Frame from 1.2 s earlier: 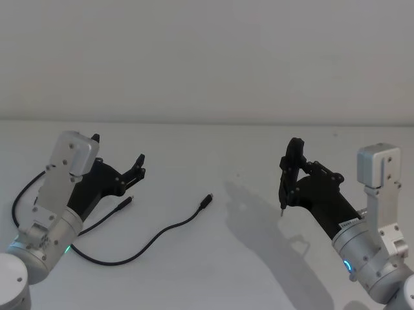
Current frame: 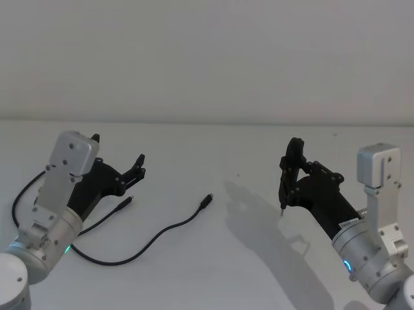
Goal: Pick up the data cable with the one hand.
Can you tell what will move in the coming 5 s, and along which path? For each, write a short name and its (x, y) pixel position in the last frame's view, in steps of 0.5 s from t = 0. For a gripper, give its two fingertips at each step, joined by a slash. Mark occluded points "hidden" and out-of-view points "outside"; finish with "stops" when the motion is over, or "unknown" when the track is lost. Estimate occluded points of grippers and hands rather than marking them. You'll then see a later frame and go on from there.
black electric screwdriver: (290, 171) (283, 162) (275, 153) (266, 146) (257, 140) (254, 138) (251, 136) (248, 135) (244, 135) (241, 135) (236, 137)
robot's left gripper: (97, 133)/(140, 154) (98, 133)/(141, 154) (120, 145)/(159, 168) (140, 175)/(177, 202) (142, 183)/(177, 210) (150, 199)/(182, 228) (149, 206)/(180, 234) (152, 210)/(181, 239) (157, 215)/(179, 236) (163, 222)/(171, 230) (165, 226)/(167, 228)
robot's right gripper: (284, 157)/(295, 153) (283, 156)/(295, 153) (271, 144)/(283, 140) (259, 134)/(270, 130) (253, 129)/(263, 125) (250, 123)/(260, 119) (246, 120)/(257, 116) (245, 120)/(255, 116) (245, 121)/(254, 117) (239, 121)/(249, 117) (233, 122)/(242, 118)

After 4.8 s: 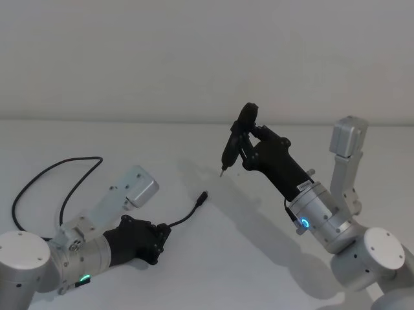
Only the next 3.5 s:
black electric screwdriver: (239, 136) (232, 140) (225, 144) (222, 147) (220, 150) (222, 148) stops
robot's right gripper: (235, 121)/(245, 117) (228, 127)/(237, 123) (220, 131)/(229, 127) (217, 133)/(226, 130) (215, 136)/(224, 132) (217, 137)/(226, 134) stops

